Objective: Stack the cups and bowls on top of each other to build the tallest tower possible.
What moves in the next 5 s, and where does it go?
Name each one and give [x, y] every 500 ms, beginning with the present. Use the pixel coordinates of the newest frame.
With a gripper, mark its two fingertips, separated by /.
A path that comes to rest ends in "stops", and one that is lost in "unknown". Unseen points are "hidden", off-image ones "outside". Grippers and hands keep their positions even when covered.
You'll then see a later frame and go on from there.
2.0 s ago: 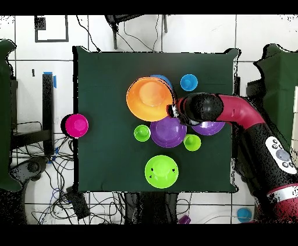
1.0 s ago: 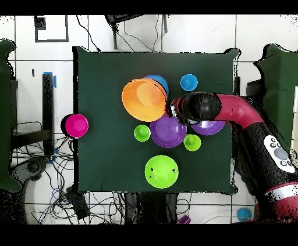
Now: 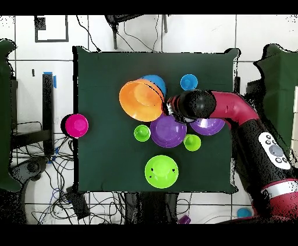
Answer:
large orange bowl: [142, 100] [124, 92] [107, 88] [101, 89] stops
large orange bowl: [142, 99] [128, 87] [119, 79] stops
blue bowl: [150, 91] [143, 80] [146, 69] [151, 64] stops
gripper: [165, 108]/[174, 105] [149, 100]/[159, 98] [122, 94]/[131, 95] [116, 96]/[126, 97] [128, 97]/[137, 98] [130, 96]/[140, 97] [125, 88]/[135, 89] [117, 70]/[127, 70] [117, 50]/[128, 51] [123, 48]/[133, 49] [131, 55]/[142, 56]

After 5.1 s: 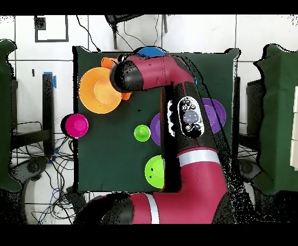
large orange bowl: [101, 91] [101, 91] [101, 91] [101, 91] [101, 91] [101, 91] [100, 91] [103, 93] [103, 93] [103, 94] [106, 111]
large orange bowl: [119, 78] [119, 78] [119, 78] [119, 78] [119, 78] [119, 78] [119, 77] [122, 79] [122, 79] [122, 78] [126, 79]
gripper: [133, 57]/[143, 58] [134, 58]/[144, 59] [129, 63]/[139, 64] [121, 69]/[131, 69] [119, 74]/[128, 73] [123, 81]/[132, 81] [133, 88]/[141, 87] [138, 89]/[138, 89] [139, 88]/[139, 88] [139, 86]/[139, 86] [151, 80]/[151, 80]

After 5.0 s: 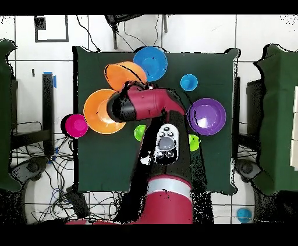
large orange bowl: [126, 79] [141, 65] [139, 59] [131, 57] [127, 58] [127, 57] [129, 44] [129, 33] [129, 33] [123, 51] [111, 76]
gripper: [148, 81]/[148, 81] [164, 73]/[164, 73] [163, 64]/[163, 64] [154, 63]/[154, 63] [151, 64]/[151, 64] [151, 64]/[151, 64] [152, 47]/[152, 47] [155, 26]/[155, 26] [157, 23]/[157, 23] [148, 45]/[148, 45] [134, 69]/[134, 69]

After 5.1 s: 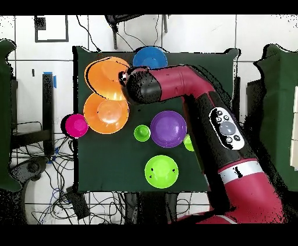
large orange bowl: [110, 78] [116, 83] [127, 93] [137, 109] [142, 101] [148, 92] [151, 83] [153, 78] [150, 75] [150, 72] [151, 63]
gripper: [133, 72]/[133, 72] [140, 77]/[140, 77] [148, 93]/[148, 93] [156, 111]/[156, 111] [161, 105]/[161, 105] [167, 95]/[167, 95] [174, 83]/[174, 83] [175, 73]/[175, 73] [170, 71]/[170, 71] [171, 70]/[171, 70] [165, 69]/[175, 69]

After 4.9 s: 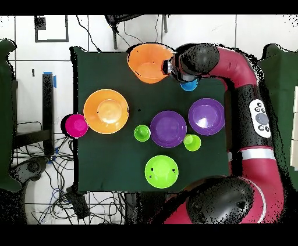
gripper: [166, 69]/[175, 70] [165, 69]/[174, 69] [165, 65]/[175, 65] [163, 68]/[173, 67] [146, 72]/[158, 71] [127, 84]/[138, 83] [125, 94]/[136, 94] [131, 94]/[141, 95] [139, 89]/[148, 91] [134, 93]/[143, 95] [124, 95]/[133, 97]

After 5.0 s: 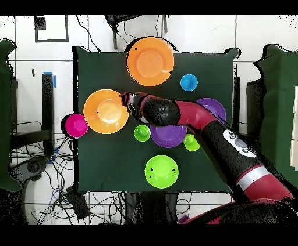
gripper: [124, 95]/[133, 97] [116, 96]/[125, 97] [115, 102]/[124, 102] [121, 102]/[130, 101] [127, 98]/[136, 97] [131, 96]/[140, 96] [128, 101]/[136, 102] [130, 104]/[138, 104] [130, 104]/[138, 105] [130, 106]/[138, 107] [126, 113]/[134, 113]

